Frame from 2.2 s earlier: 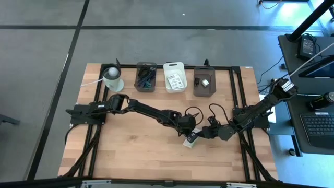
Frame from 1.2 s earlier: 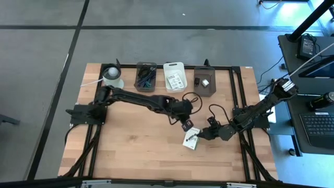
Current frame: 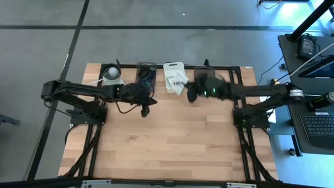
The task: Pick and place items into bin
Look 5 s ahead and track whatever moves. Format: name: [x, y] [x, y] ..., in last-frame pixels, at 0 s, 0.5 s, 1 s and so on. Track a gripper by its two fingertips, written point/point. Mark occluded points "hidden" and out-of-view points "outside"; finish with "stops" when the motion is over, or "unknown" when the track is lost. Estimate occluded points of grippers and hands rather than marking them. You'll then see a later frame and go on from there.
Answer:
small white product box: [178, 83] [174, 70] [172, 75] stops
robot's left gripper: [157, 103]/[157, 103] [154, 101]/[154, 101] [153, 98]/[153, 98] [153, 94]/[153, 94] [153, 92]/[153, 92] [160, 94]/[160, 94] [152, 107]/[152, 107] [139, 100]/[139, 100] [132, 101]/[132, 101] [132, 104]/[132, 104] [133, 106]/[133, 107]
robot's right gripper: [184, 86]/[185, 85] [178, 71]/[179, 70] [175, 71]/[176, 71] [175, 73]/[177, 72] [183, 69]/[186, 67] [198, 89]/[198, 88] [204, 103]/[204, 103] [200, 100]/[200, 99] [197, 101]/[197, 101] stops

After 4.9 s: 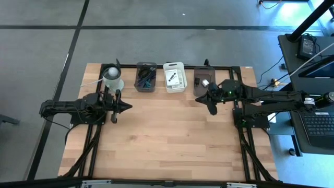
robot's right gripper: [196, 100]/[196, 100] [197, 108]/[197, 108] [208, 111]/[208, 111] stops

